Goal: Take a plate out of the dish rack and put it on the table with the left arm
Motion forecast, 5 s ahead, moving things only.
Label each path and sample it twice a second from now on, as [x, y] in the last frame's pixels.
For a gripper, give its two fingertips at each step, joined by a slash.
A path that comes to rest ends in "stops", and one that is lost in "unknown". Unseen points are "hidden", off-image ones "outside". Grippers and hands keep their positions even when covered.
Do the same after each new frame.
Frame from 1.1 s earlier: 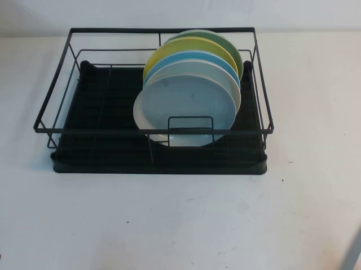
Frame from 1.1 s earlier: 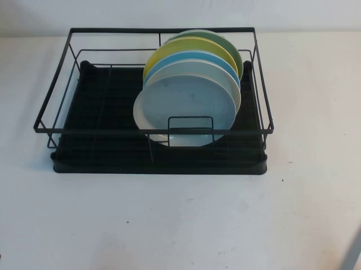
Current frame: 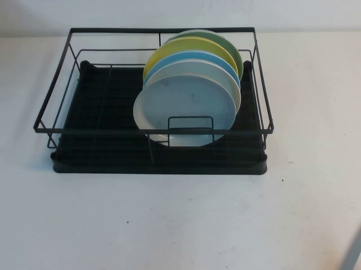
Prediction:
gray plate: [184, 111] [184, 111] [184, 111] [184, 111] [184, 111] [184, 111] [183, 80] [155, 44] [124, 79] [142, 167] [151, 206]
robot's left gripper: outside outside [11, 151]/[11, 151] [101, 95]/[101, 95] [162, 72]/[165, 93] [178, 68]/[183, 93] [181, 69]/[181, 73] outside [63, 81]/[65, 80] [113, 202]/[115, 201] [111, 198]/[113, 197]

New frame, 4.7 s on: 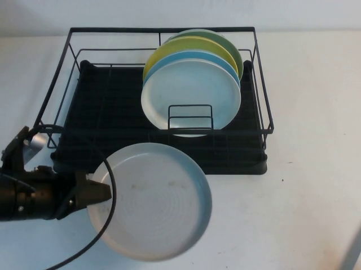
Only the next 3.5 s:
gray plate: [149, 202] [152, 208] [154, 212] [156, 213] stops
robot's left gripper: [108, 195]/[110, 194] [115, 200]/[117, 199] [108, 195]/[124, 189] [60, 134]/[65, 134] [31, 187]/[32, 187] [4, 215]/[4, 215] outside outside

